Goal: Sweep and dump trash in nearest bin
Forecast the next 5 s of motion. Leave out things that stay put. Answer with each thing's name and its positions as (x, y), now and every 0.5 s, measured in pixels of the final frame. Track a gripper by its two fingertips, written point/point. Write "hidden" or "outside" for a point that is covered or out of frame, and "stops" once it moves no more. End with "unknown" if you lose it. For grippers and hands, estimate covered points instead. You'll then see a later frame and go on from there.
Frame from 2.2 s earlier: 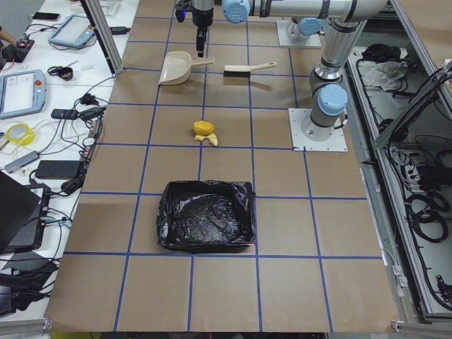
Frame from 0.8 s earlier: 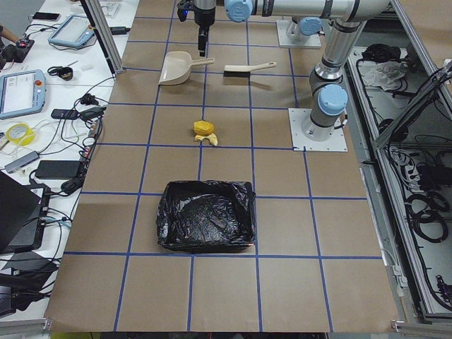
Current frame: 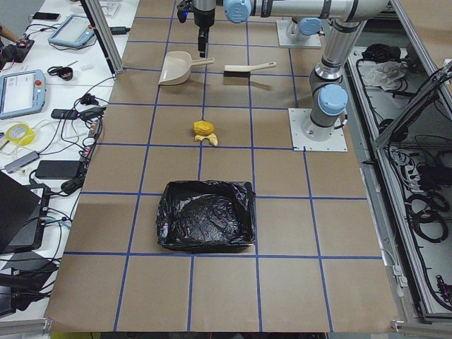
beige dustpan: (180, 67) (180, 67) (180, 67) (180, 67) (180, 67) (180, 67) (180, 67) (179, 65) (179, 65) (180, 66) (185, 79)
robot's left gripper: (203, 58)/(205, 44) (201, 60)/(203, 46) (190, 66)/(193, 51) (172, 67)/(176, 52) (172, 65)/(176, 52) (193, 70)/(196, 58) (200, 70)/(203, 61) (202, 66)/(203, 61) (195, 63)/(197, 59) (200, 66)/(204, 62) (209, 87)/(216, 83)
robot's right gripper: outside outside outside outside outside outside outside outside (232, 3)/outside (247, 23)/(245, 14) (256, 43)/(255, 34)

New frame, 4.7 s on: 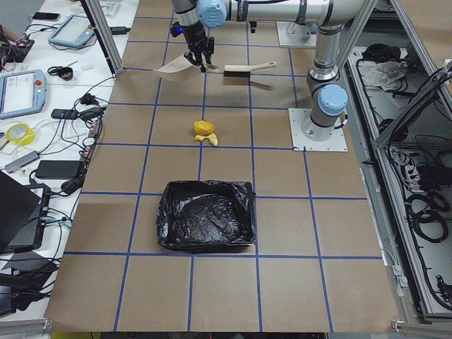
beige dustpan: (181, 67) (189, 90) (198, 113) (206, 134) (213, 146) (213, 150) (212, 153) (211, 156) (210, 158) stops
beige brush with black bristles: (245, 69) (245, 69) (245, 69) (245, 69) (245, 69) (245, 69) (246, 69) (243, 69) (232, 71) (222, 74) (220, 84)
robot's left gripper: (205, 73)/(210, 69) (212, 104)/(220, 100) (204, 133)/(212, 130) (207, 160)/(215, 159) (216, 172)/(224, 171) (214, 179)/(222, 178) (209, 182)/(217, 182) (205, 178)/(213, 178) (201, 175)/(209, 175) (201, 178)/(209, 178) (202, 179)/(210, 179)
robot's right gripper: (252, 34)/(251, 25) (257, 51)/(257, 41) (261, 63)/(262, 53) (264, 69)/(265, 58) (264, 71)/(265, 61) (264, 70)/(264, 64) (265, 70)/(265, 66) (264, 69)/(264, 66) (253, 66)/(254, 63) (243, 74)/(243, 71) (237, 87)/(238, 84)

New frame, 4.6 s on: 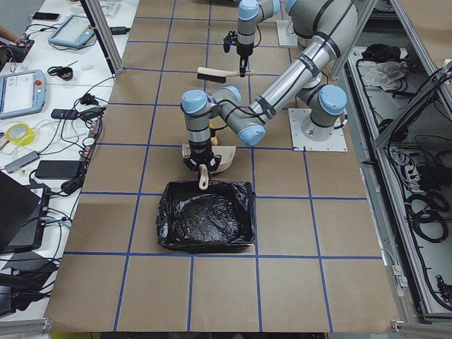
beige brush with black bristles: (220, 74) (219, 87) (219, 100) (218, 112) (226, 124) (227, 129) (227, 134) (227, 138) (218, 121) (209, 100) (220, 110)
pale curved bread piece: (206, 138) (206, 138) (206, 138) (206, 138) (209, 145) (210, 149) (212, 152) (214, 155) stops
robot's right gripper: (241, 77)/(242, 73) (237, 90)/(238, 87) (236, 106)/(237, 103) (233, 118)/(234, 115) (238, 126)/(239, 122) (241, 136)/(242, 132) (240, 145)/(241, 141) (242, 145)/(242, 143) (236, 124)/(237, 121) (230, 104)/(231, 102) (240, 114)/(241, 111)

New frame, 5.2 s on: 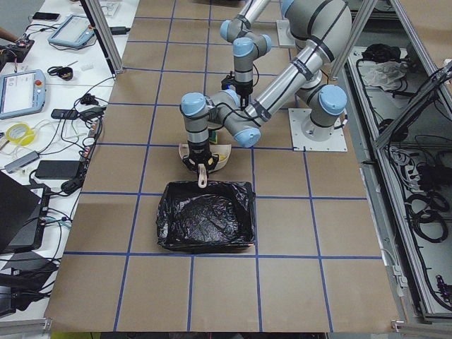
beige dustpan: (205, 158) (205, 158) (205, 158) (205, 158) (205, 158) (205, 158) (204, 158) (204, 157) (203, 155) (202, 151) (200, 146)
beige brush with black bristles: (223, 114) (226, 122) (229, 131) (231, 140) (235, 139) (238, 138) (236, 130) (226, 115) (216, 99) (210, 77) (205, 56)
yellow and green sponge: (210, 138) (211, 141) (212, 145) (213, 148) (213, 148) (213, 148) (213, 147) (212, 146) (211, 144) hidden hidden
robot's left gripper: (200, 177)/(208, 177) (200, 177)/(208, 177) (200, 177)/(208, 177) (200, 177)/(208, 177) (200, 177)/(208, 177) (200, 177)/(208, 177) (200, 177)/(208, 177) (200, 177)/(208, 177) (199, 175)/(207, 175) (199, 169)/(207, 168) (204, 169)/(211, 168)
robot's right gripper: (244, 120)/(244, 117) (244, 136)/(244, 133) (243, 142)/(244, 139) (248, 145)/(249, 142) (255, 146)/(255, 143) (263, 142)/(264, 139) (267, 139)/(267, 136) (262, 127)/(263, 124) (241, 102)/(241, 100) (215, 75)/(216, 73) (217, 53)/(218, 50)

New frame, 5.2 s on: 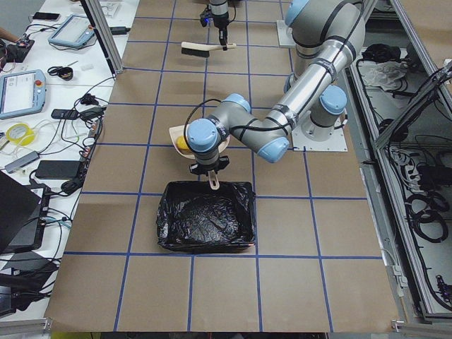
beige dustpan: (200, 145) (202, 177) (205, 210) (206, 225) (205, 222) (205, 220) (193, 201) (182, 181) (169, 160) (154, 127) (145, 100)
beige brush with black bristles: (203, 49) (215, 54) (226, 59) (233, 63) (236, 66) (239, 68) stops
yellow-brown potato: (186, 143) (193, 178) (201, 213) (202, 226) (195, 215) (189, 205) stops
robot's left gripper: (208, 174)/(215, 172) (217, 194)/(225, 192) (228, 236)/(237, 231) (231, 268)/(240, 263) (221, 251)/(231, 246) (214, 237)/(224, 232) (211, 237)/(221, 232) (203, 221)/(214, 217) (192, 178)/(202, 173) (177, 134)/(183, 130) (175, 110)/(179, 104)
robot's right gripper: (224, 51)/(225, 48) (242, 55)/(242, 52) (251, 63)/(251, 60) (253, 66)/(253, 63) (256, 68)/(256, 65) (259, 69)/(259, 66) (261, 70)/(261, 66) (261, 70)/(261, 67) (260, 70)/(261, 67) (257, 70)/(257, 63) (248, 60)/(248, 51)

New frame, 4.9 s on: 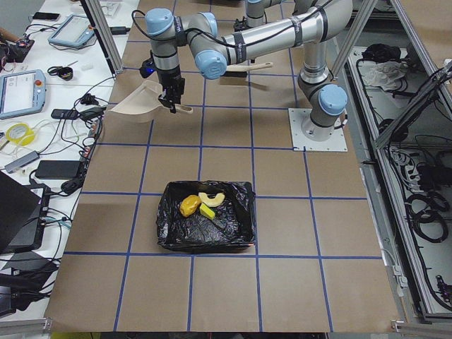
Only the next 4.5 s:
beige dustpan: (143, 103) (153, 92) (164, 81) (174, 71) (181, 68) stops
robot's left gripper: (174, 113)/(179, 108) (180, 97)/(181, 92) (187, 81)/(188, 76) (199, 71)/(200, 67) (206, 67)/(207, 63) (207, 69)/(208, 65) (204, 68)/(205, 64) (203, 69)/(204, 64) (202, 62)/(204, 50) (222, 51)/(223, 40)
robot's right gripper: (251, 63)/(251, 55) (237, 46)/(237, 37) (228, 17)/(228, 8) (228, 3)/outside (228, 1)/outside (230, 3)/outside (227, 1)/outside outside outside outside

